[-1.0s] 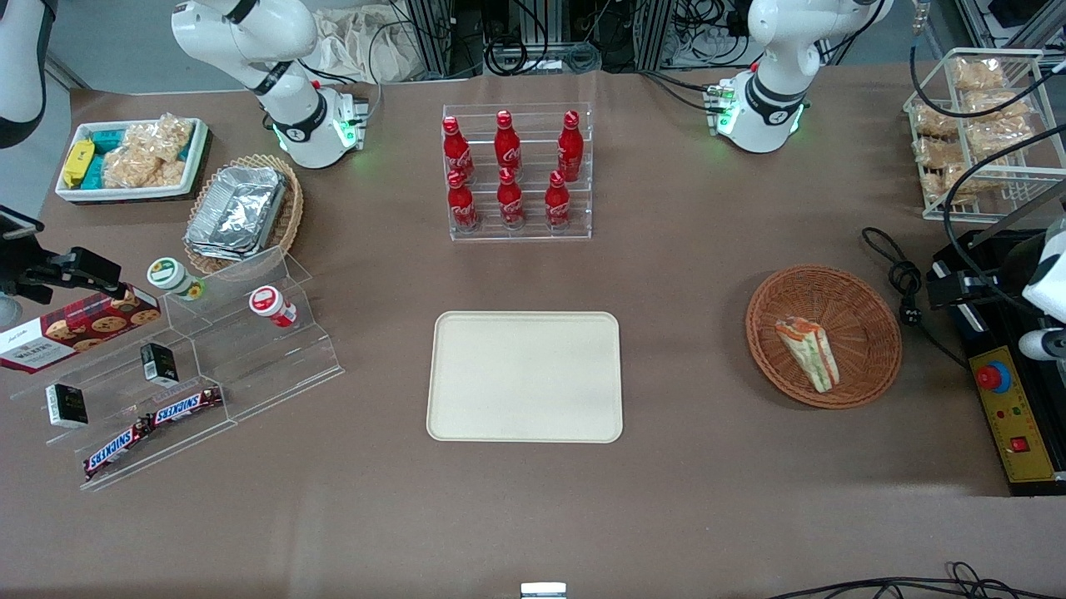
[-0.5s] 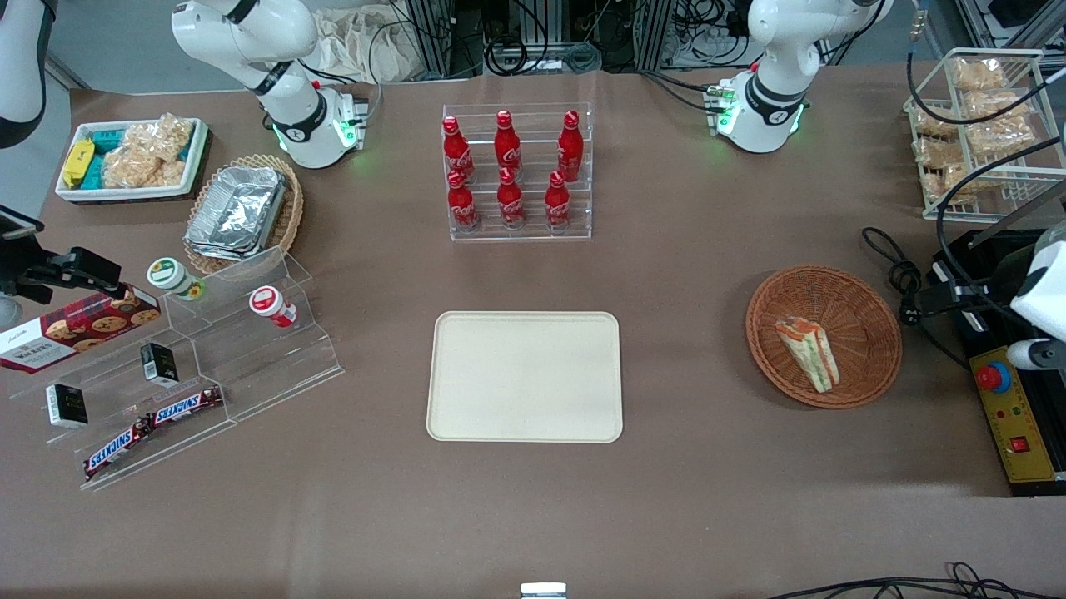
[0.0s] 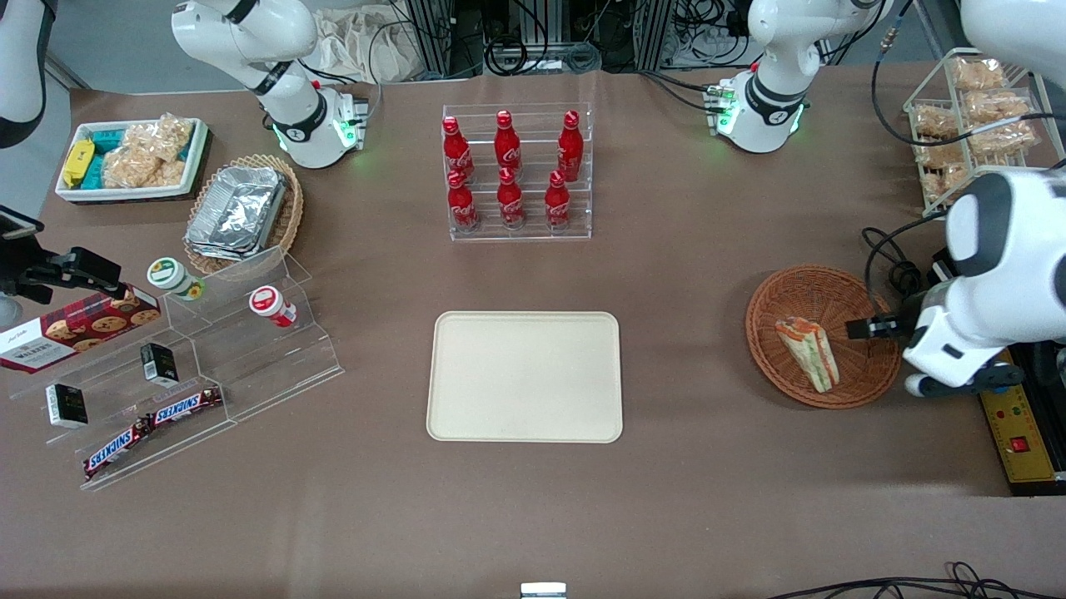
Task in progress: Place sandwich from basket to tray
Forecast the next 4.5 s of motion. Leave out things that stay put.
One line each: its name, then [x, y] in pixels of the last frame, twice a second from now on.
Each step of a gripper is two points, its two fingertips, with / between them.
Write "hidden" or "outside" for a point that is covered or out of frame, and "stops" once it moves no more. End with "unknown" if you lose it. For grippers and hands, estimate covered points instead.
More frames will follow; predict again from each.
wrapped triangular sandwich: [810, 353] [810, 353] [826, 345] [855, 332] [884, 318] [776, 343] [641, 374] [595, 383] stops
right gripper: [848, 333]/[855, 323] [810, 349]/[830, 338] [812, 347]/[837, 335] [844, 330]/[866, 319] [875, 314]/[896, 302] [766, 341]/[789, 335] [629, 376]/[654, 376] [582, 384]/[609, 384] [604, 381]/[636, 381] [665, 373]/[698, 373]

